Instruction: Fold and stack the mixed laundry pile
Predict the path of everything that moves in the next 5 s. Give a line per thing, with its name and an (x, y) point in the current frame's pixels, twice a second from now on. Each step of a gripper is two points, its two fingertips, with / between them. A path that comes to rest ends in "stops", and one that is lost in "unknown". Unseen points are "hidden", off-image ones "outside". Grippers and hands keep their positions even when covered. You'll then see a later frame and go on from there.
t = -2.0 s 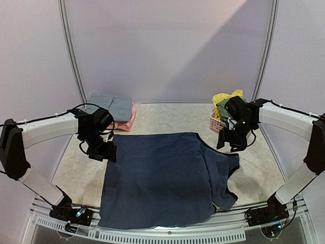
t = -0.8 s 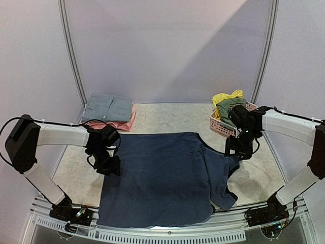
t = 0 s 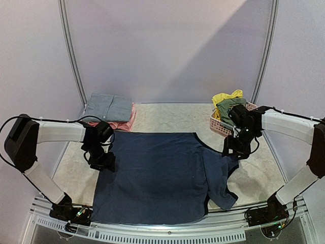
navy blue tank top: (159, 178) (159, 178) (161, 178) (162, 177) (164, 176) (166, 175) (169, 174) stops
pink laundry basket: (233, 120) (233, 120) (233, 118) (233, 115) (233, 113) (232, 114) (232, 115) (232, 116) (233, 117) (233, 117) (226, 115)
green printed shirt: (232, 110) (232, 110) (232, 108) (232, 105) (231, 103) (231, 104) (231, 104) (231, 105) (233, 107) (233, 108) (227, 105)
robot's left gripper: (102, 170)/(114, 171) (101, 160)/(113, 160) (97, 159)/(109, 158) (95, 159)/(108, 159) (97, 159)/(109, 159) (99, 156)/(111, 157) (100, 155)/(112, 156) (99, 153)/(111, 153) (97, 155)/(109, 156) stops
robot's right gripper: (222, 156)/(235, 159) (228, 158)/(239, 162) (234, 159)/(242, 162) (237, 159)/(237, 159) (239, 138)/(239, 138) (240, 132)/(241, 132) (240, 134)/(243, 133) (240, 138)/(244, 138) (233, 136)/(242, 138) (257, 122)/(262, 126) (256, 127)/(259, 129)

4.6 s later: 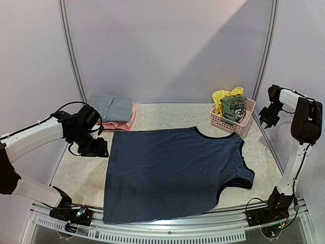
pink laundry basket: (233, 117) (223, 114) (214, 110) (212, 107) stops
green printed shirt: (233, 108) (225, 104) (216, 100) (210, 98) stops
yellow garment: (225, 99) (222, 96) (219, 93) stops
robot's left gripper: (96, 155)/(108, 156) (97, 158)/(109, 159) (97, 158)/(109, 159) (95, 156)/(108, 157) (104, 161)/(116, 162) (120, 166)/(131, 167) (120, 160)/(130, 160) (119, 156)/(130, 156) (119, 155)/(129, 155) (114, 146)/(126, 146) (97, 167)/(110, 167)
robot's right gripper: (261, 124)/(265, 127) (250, 126)/(253, 128) (227, 115)/(230, 118) (213, 116)/(219, 120) (241, 130)/(250, 135) (253, 173)/(261, 179) (247, 183)/(254, 190) (248, 186)/(250, 188) (254, 181)/(256, 182) (254, 170)/(262, 175) (248, 160)/(260, 168)

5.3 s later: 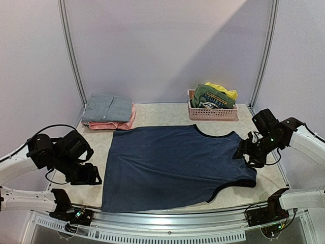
robot's left gripper: (89, 184)/(102, 183) (87, 202)/(98, 203) (99, 210)/(109, 212) (103, 212)/(107, 213) (107, 213)/(107, 213) (107, 213)/(107, 213) (106, 212)/(106, 212) (105, 211)/(105, 211) (103, 211)/(103, 211) (98, 210)/(98, 210) (98, 206)/(98, 206)
robot's right gripper: (233, 158)/(246, 165) (222, 158)/(235, 165) (221, 159)/(235, 165) (222, 161)/(236, 167) (217, 185)/(230, 188) (201, 206)/(212, 205) (203, 201)/(212, 201) (204, 199)/(210, 199) (208, 199)/(209, 199) (207, 202)/(208, 202) (208, 199)/(209, 199)

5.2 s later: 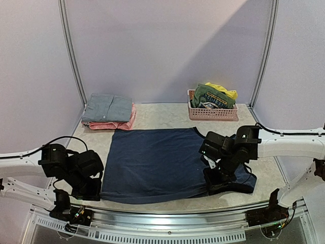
robot's left gripper: (99, 200)/(99, 200) (101, 187)/(101, 187) (102, 176)/(102, 176) (103, 173)/(104, 173) (102, 170)/(105, 171) (93, 161)/(108, 160) (106, 170)/(118, 172) (107, 172)/(118, 173) (107, 174)/(117, 175) (104, 178)/(114, 180) (101, 178)/(111, 179)
robot's right gripper: (208, 189)/(209, 189) (208, 177)/(209, 177) (205, 170)/(206, 170) (204, 169)/(204, 169) (200, 167)/(206, 165) (218, 161)/(234, 160) (246, 183)/(260, 186) (243, 184)/(251, 191) (247, 179)/(247, 180) (249, 172)/(249, 172) (251, 174)/(254, 175)

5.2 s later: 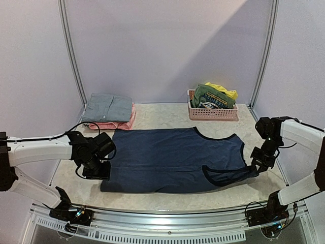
navy blue tank top: (174, 162) (174, 161) (174, 161) (174, 161) (174, 162) (176, 165) (176, 169) (176, 171) stops
robot's left gripper: (98, 178)/(109, 178) (105, 169)/(115, 170) (114, 168)/(124, 170) (120, 172)/(129, 174) (119, 177)/(128, 178) (119, 181)/(128, 181) (120, 183)/(129, 184) (110, 178)/(121, 180) (103, 151)/(115, 151) (97, 142)/(108, 142) (102, 141)/(111, 140)
robot's right gripper: (252, 170)/(257, 172) (244, 144)/(254, 149) (220, 149)/(229, 152) (221, 171)/(228, 172) (223, 175)/(230, 176) (225, 180)/(231, 182) (226, 183)/(233, 186) (230, 171)/(239, 174) (231, 146)/(243, 149) (231, 133)/(243, 136) (229, 129)/(241, 133)

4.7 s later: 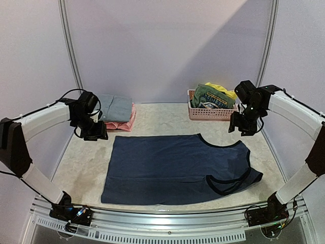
robot's left gripper: (97, 140)/(108, 139) (107, 138)/(115, 137) (114, 135)/(120, 135) (115, 135)/(119, 135) (117, 136)/(118, 136) (118, 136)/(118, 136) (117, 127)/(117, 127) (117, 130)/(117, 130) stops
robot's right gripper: (230, 131)/(242, 134) (231, 129)/(243, 133) (232, 130)/(245, 135) (230, 132)/(242, 137) (229, 132)/(242, 137) (229, 126)/(241, 131) (220, 127)/(231, 132) (200, 124)/(207, 128) (196, 134)/(200, 136) (197, 135)/(198, 135) (199, 133)/(199, 133)

